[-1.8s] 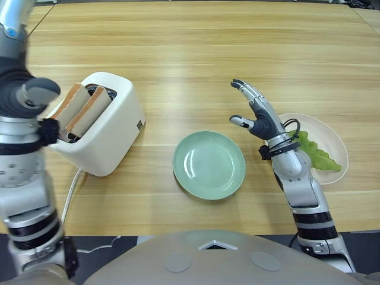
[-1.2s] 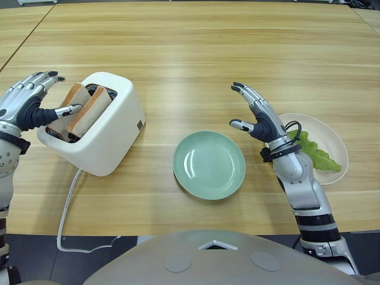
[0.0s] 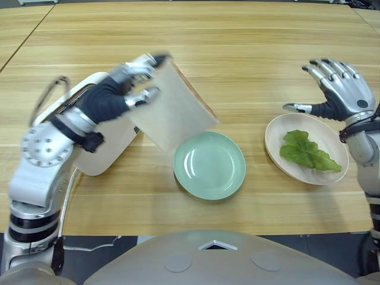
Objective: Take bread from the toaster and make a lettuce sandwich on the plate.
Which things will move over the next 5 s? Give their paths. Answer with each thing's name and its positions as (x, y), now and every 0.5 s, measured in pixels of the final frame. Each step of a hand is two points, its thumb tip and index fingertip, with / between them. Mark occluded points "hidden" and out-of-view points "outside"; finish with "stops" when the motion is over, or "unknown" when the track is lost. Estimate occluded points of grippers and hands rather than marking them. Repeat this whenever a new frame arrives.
slice of white bread: (170, 104) (210, 151) (211, 162) stops
slice of white bread: hidden (85, 116) (85, 116) (85, 116) (85, 116) (85, 116) (85, 114) (94, 115) (143, 131) (191, 147) (208, 149)
green lettuce leaf: (308, 153) (308, 153) (312, 154) (289, 138) (250, 145) (209, 159) (200, 162) stops
left robot hand: (159, 90)/(169, 57) (210, 139)/(214, 123) (228, 143)/(229, 123) (219, 122)/(221, 97) (179, 105)/(178, 71) (132, 90)/(127, 46) (108, 100)/(104, 61) (102, 116)/(101, 84) (149, 128)/(150, 103) (196, 141)/(199, 122) (212, 140)/(215, 126)
right robot hand: (283, 107)/(302, 68) (294, 140)/(307, 117) (303, 150)/(306, 129) (284, 130)/(274, 111) (247, 145)/(234, 123) (208, 171)/(192, 143) (206, 167)/(192, 134) (215, 154)/(204, 117) (228, 135)/(222, 97) (241, 116)/(241, 77) (243, 115)/(242, 75)

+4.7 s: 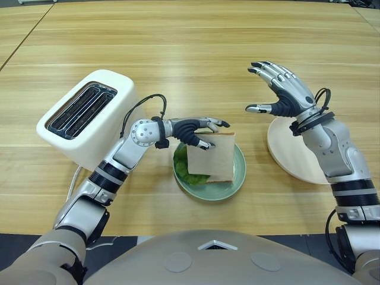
slice of white bread: (210, 163) (210, 164) (210, 169) (210, 175) (210, 178) (210, 178) (212, 177) (212, 176) (207, 169) (200, 148) (195, 129)
slice of white bread: (211, 154) (207, 150) (206, 155) (208, 162) (207, 164) (207, 164) (208, 162) (209, 162) (205, 156) (199, 137) (193, 118)
green lettuce leaf: (199, 162) (199, 164) (198, 167) (198, 173) (198, 175) (198, 175) (199, 175) (199, 175) (195, 168) (190, 147) (184, 128)
green plate: (209, 165) (209, 167) (209, 171) (209, 177) (210, 180) (210, 180) (210, 179) (211, 179) (206, 171) (200, 150) (194, 130)
left robot hand: (214, 146)/(219, 130) (210, 140)/(213, 127) (210, 144)/(212, 132) (210, 150)/(213, 138) (210, 153)/(213, 140) (215, 127)/(216, 118) (203, 117)/(202, 111) (172, 197)/(178, 192) (164, 224)/(171, 221) (175, 190)/(180, 190) (159, 157)/(187, 137)
right robot hand: (246, 109)/(248, 69) (242, 117)/(241, 77) (242, 136)/(226, 90) (240, 178)/(208, 134) (238, 213)/(201, 176) (234, 222)/(199, 187) (223, 190)/(212, 176) (235, 219)/(228, 212) (236, 231)/(230, 229) (219, 197)/(216, 195) (232, 161)/(214, 138)

